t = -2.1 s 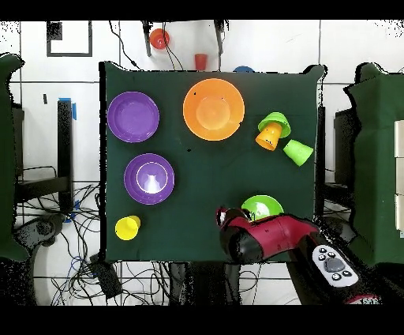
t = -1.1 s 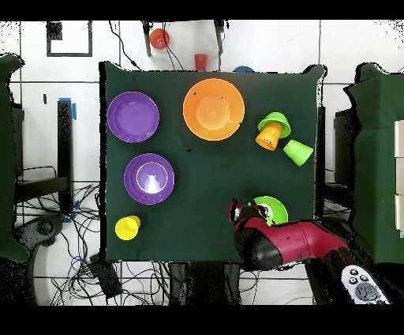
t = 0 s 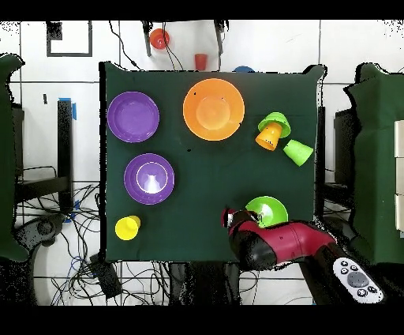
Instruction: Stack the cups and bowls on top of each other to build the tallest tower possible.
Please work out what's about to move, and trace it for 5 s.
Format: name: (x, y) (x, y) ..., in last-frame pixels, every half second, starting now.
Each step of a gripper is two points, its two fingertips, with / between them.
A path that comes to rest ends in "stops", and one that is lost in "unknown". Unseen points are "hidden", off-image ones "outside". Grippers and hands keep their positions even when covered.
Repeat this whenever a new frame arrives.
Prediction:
gripper: (230, 205)/(242, 206) (226, 212)/(238, 212) (226, 212)/(237, 213) (235, 206)/(246, 207) (234, 201)/(246, 203) (225, 205)/(237, 206) (226, 216)/(237, 218) (234, 224)/(245, 225) (238, 227)/(250, 228) (241, 224)/(253, 226) (243, 222)/(254, 224)

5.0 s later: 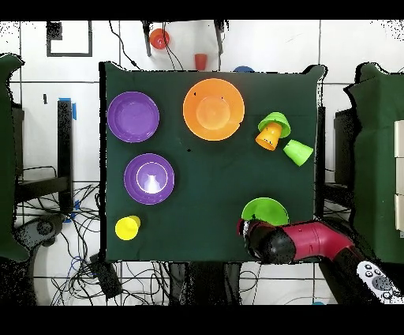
large green bowl: (265, 218) (259, 218) (260, 219) (269, 217) (272, 216) (274, 216) (274, 216) (274, 216) (270, 217) (261, 217) (256, 216)
gripper: (243, 222)/(254, 224) (240, 223)/(251, 224) (240, 224)/(251, 225) (247, 225)/(258, 227) (252, 219)/(263, 222) (242, 218)/(253, 220) (242, 217)/(253, 219) (241, 217)/(252, 219) (239, 216)/(250, 217) (234, 215)/(245, 215) (238, 215)/(238, 215)

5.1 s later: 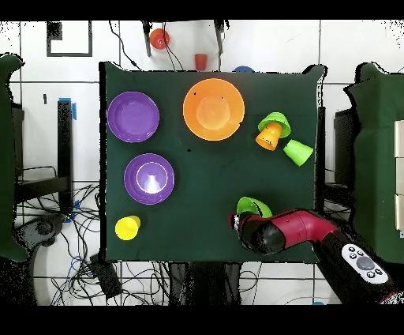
large green bowl: (256, 216) (256, 216) (256, 215) (257, 215) (258, 216) (260, 217) (261, 215) (254, 217) (258, 217) (258, 218) (263, 219)
gripper: (238, 216)/(238, 216) (238, 216)/(238, 216) (231, 215)/(241, 215) (230, 215)/(241, 215) (231, 213)/(241, 214) (234, 208)/(245, 210) (232, 206)/(243, 206) (229, 206)/(240, 205) (231, 206)/(241, 205) (232, 206)/(243, 205) (242, 208)/(252, 207)

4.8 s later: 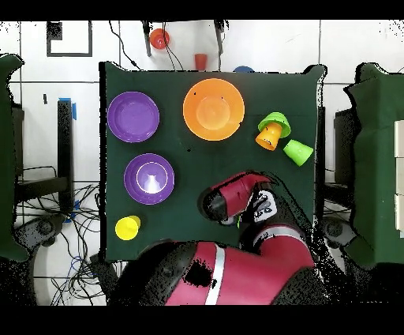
large green bowl: (259, 218) (270, 221) (284, 225) (289, 225) (290, 228) (287, 222) (290, 215) (287, 209) (286, 207) (283, 205) (279, 200)
gripper: (235, 206)/(246, 205) (249, 211)/(260, 211) (266, 223)/(277, 224) (270, 224)/(281, 225) (272, 225)/(272, 225) (268, 218)/(268, 218) (269, 210)/(269, 210) (268, 197)/(268, 197) (269, 192)/(269, 192) (266, 194)/(266, 194) (260, 192)/(260, 192)

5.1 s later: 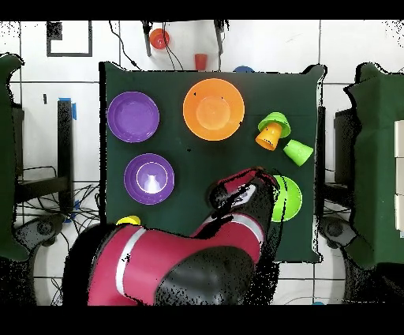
large green bowl: (279, 199) (278, 199) (276, 196) (265, 192) (259, 188) (260, 184) (260, 168) (252, 147) (242, 144) (233, 142) (227, 139)
large orange bowl: (213, 109) (213, 109) (213, 109) (213, 109) (213, 109) (213, 109) (213, 109) (213, 109) (210, 106) (205, 102) (200, 98)
gripper: (260, 192)/(260, 192) (259, 192)/(259, 192) (258, 191)/(258, 191) (246, 185)/(246, 185) (241, 180)/(241, 180) (240, 174)/(240, 174) (241, 159)/(241, 159) (235, 138)/(235, 138) (226, 134)/(226, 134) (218, 130)/(218, 130) (213, 126)/(213, 126)

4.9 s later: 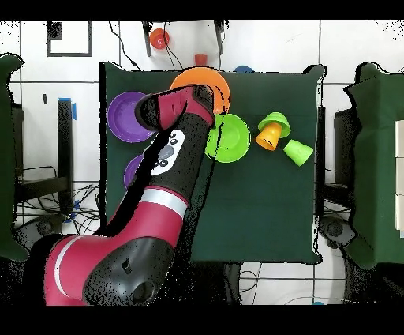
large green bowl: (227, 138) (227, 140) (248, 159) (259, 169) (260, 157) (261, 146) (264, 140) (265, 133) (265, 126) (258, 118) (245, 116)
gripper: (213, 126)/(213, 126) (214, 129)/(214, 129) (232, 144)/(232, 144) (245, 149)/(245, 149) (245, 134)/(245, 134) (248, 120)/(248, 120) (254, 115)/(254, 115) (256, 111)/(256, 111) (255, 103)/(255, 103) (244, 96)/(244, 96) (227, 100)/(227, 100)

